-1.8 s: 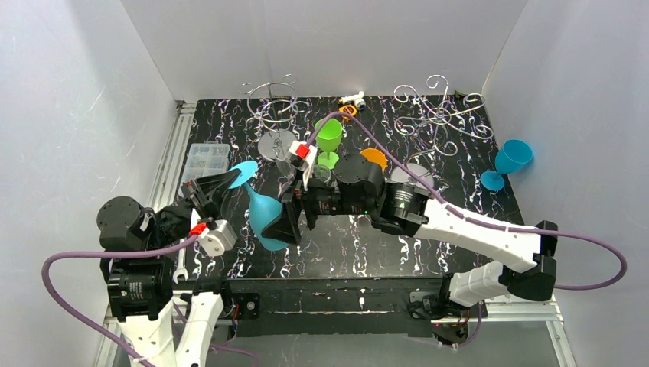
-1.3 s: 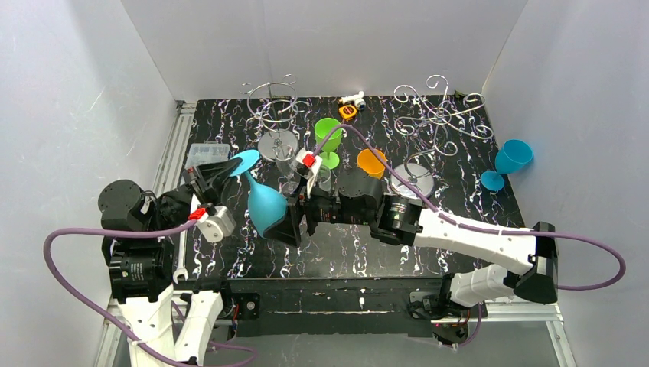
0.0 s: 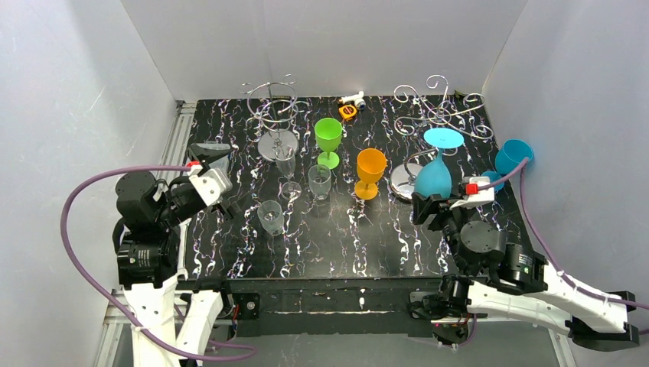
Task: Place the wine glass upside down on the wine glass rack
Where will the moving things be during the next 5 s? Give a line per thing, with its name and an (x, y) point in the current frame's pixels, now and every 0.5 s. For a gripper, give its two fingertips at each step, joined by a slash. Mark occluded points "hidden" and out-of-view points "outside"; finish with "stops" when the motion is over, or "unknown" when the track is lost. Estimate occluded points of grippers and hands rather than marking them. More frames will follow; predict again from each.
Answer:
blue wine glass: (436, 168) (433, 169) (419, 157) (410, 144) (398, 143) (399, 147) (403, 150) (406, 155) (408, 155) (406, 157) (405, 160)
robot's left gripper: (229, 154)/(255, 185) (232, 151)/(258, 181) (232, 150)/(258, 179) (231, 153)/(257, 181) (231, 156)/(257, 184) (231, 156)/(257, 184) (231, 157)/(257, 184) (231, 157)/(257, 184) (231, 157)/(257, 184) (232, 158)/(258, 185) (244, 151)/(267, 181)
robot's right gripper: (413, 193)/(441, 191) (409, 194)/(437, 194) (405, 176)/(431, 180) (386, 168)/(411, 170) (379, 167)/(403, 167) (383, 173)/(406, 173) (386, 177)/(409, 177) (387, 180)/(408, 182) (385, 181)/(412, 185) (401, 169)/(429, 169) (415, 129)/(444, 133)

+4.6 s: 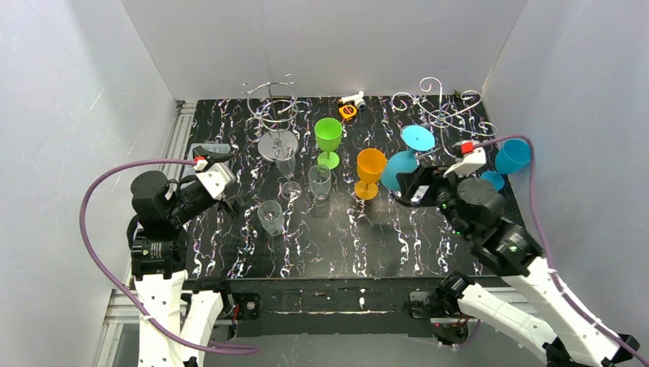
blue wine glass: (405, 161) (405, 159) (405, 160) (406, 160) (406, 160) (404, 158) (398, 149) (397, 136) (395, 122) (379, 115) (386, 119)
silver scrolled wire rack: (432, 140) (432, 140) (432, 140) (432, 140) (432, 140) (431, 139) (429, 137) (428, 135) (426, 132) stops
robot's left gripper: (231, 157)/(257, 185) (240, 155)/(264, 184) (265, 145)/(285, 176) (262, 148)/(282, 178) (258, 150)/(279, 181) (257, 150)/(278, 182) (255, 152)/(277, 184) (254, 155)/(275, 187) (253, 156)/(274, 189) (251, 158)/(273, 191) (250, 161)/(272, 193)
robot's right gripper: (398, 173)/(426, 173) (415, 129)/(444, 133) (398, 108)/(418, 107) (386, 105)/(401, 103) (386, 103)/(395, 102) (390, 99)/(394, 99) (395, 87)/(395, 87) (412, 70)/(412, 70) (410, 66)/(410, 66) (416, 53)/(416, 53) (429, 58)/(455, 66)

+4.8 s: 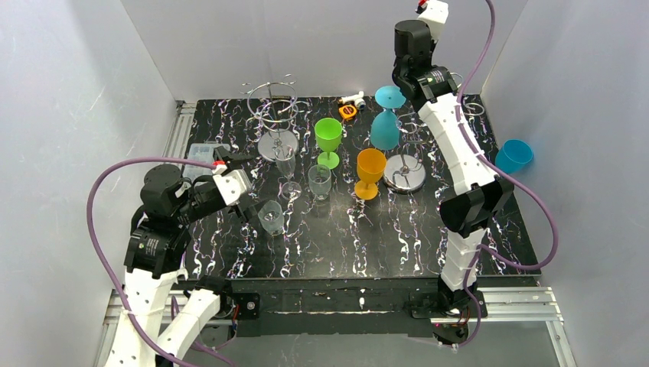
blue wine glass: (509, 162) (509, 162) (509, 162) (509, 163) (509, 165) (508, 167) (485, 134) (445, 76) (404, 18) (296, 88) (271, 162)
robot's left gripper: (251, 160)/(273, 193) (249, 162)/(271, 193) (250, 162)/(272, 193) (252, 161)/(274, 192) (254, 162)/(274, 192) (253, 163)/(274, 193) (251, 172)/(272, 205) (246, 165)/(270, 196) (259, 83)/(285, 107) (248, 89)/(279, 102) (211, 133)/(247, 147)
robot's right gripper: (415, 52)/(417, 53) (460, 65)/(487, 77) (520, 114)/(542, 134) (503, 149)/(520, 165) (503, 147)/(514, 158) (502, 162)/(502, 162) (532, 143)/(532, 143) (523, 90)/(523, 90) (483, 50)/(483, 50) (297, 52)/(297, 52) (277, 132)/(277, 132)

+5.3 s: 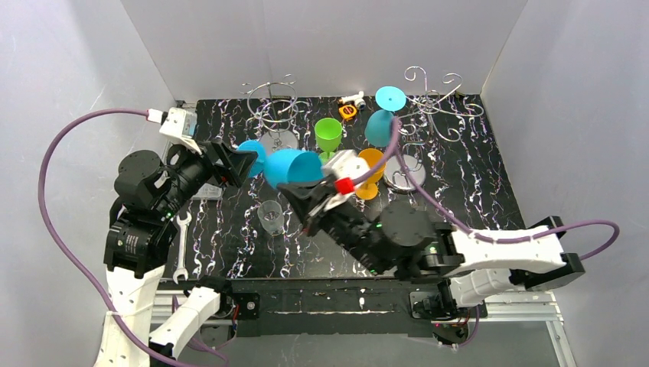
blue wine glass: (284, 167) (291, 162) (294, 161) (284, 177) (277, 209) (275, 212) (289, 205) (370, 185) (413, 178) (415, 166) (411, 154)
robot's left gripper: (228, 148)/(252, 149) (250, 153)/(265, 156) (261, 151)/(261, 151) (242, 148)/(242, 148) (246, 174)/(246, 174) (245, 176)/(245, 176) (234, 158)/(257, 197) (239, 166)/(261, 205) (245, 167)/(265, 206) stops
robot's right gripper: (280, 182)/(280, 182) (296, 171)/(296, 171) (289, 181)/(300, 173) (343, 209)/(368, 186) (269, 237)/(295, 203) (269, 235)/(289, 208) (305, 217)/(328, 196) (391, 189)/(420, 180) (398, 195)/(429, 191) (401, 170)/(430, 175) (391, 163)/(418, 167)

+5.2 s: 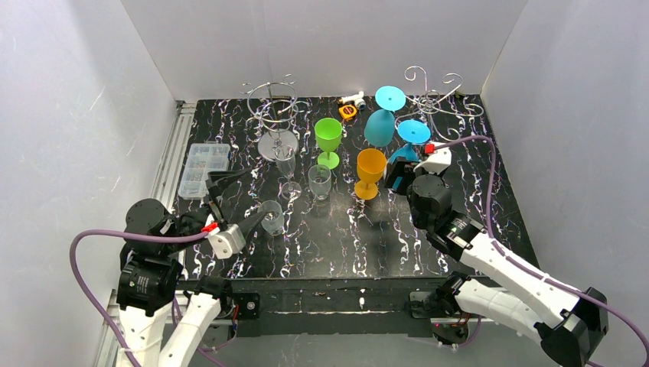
robot's right gripper: (391, 163)/(418, 167) (398, 152)/(425, 156) (390, 151)/(416, 154) (385, 151)/(411, 152) (386, 152)/(413, 151) (390, 160)/(416, 160) (390, 160)/(416, 160) (388, 159)/(414, 157) (387, 162)/(414, 157) (390, 164)/(416, 159) (395, 165)/(422, 162)

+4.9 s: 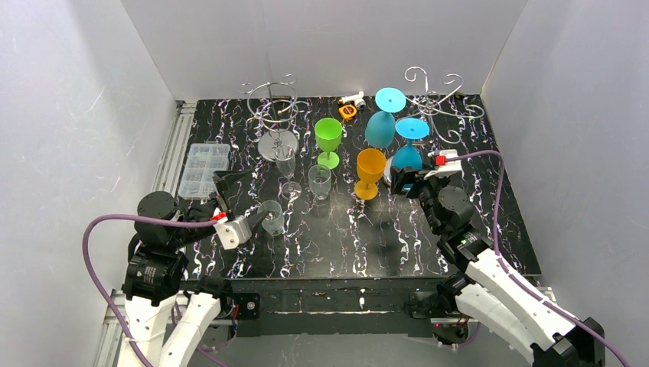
robot's right gripper: (394, 166)/(423, 164) (403, 168)/(435, 165) (428, 112)/(462, 117) (407, 81)/(439, 78) (435, 66)/(461, 66) (459, 69)/(483, 74) (463, 64)/(483, 70) (453, 76)/(467, 80) (450, 81)/(462, 85) (446, 90)/(455, 93) (443, 90)/(443, 90)

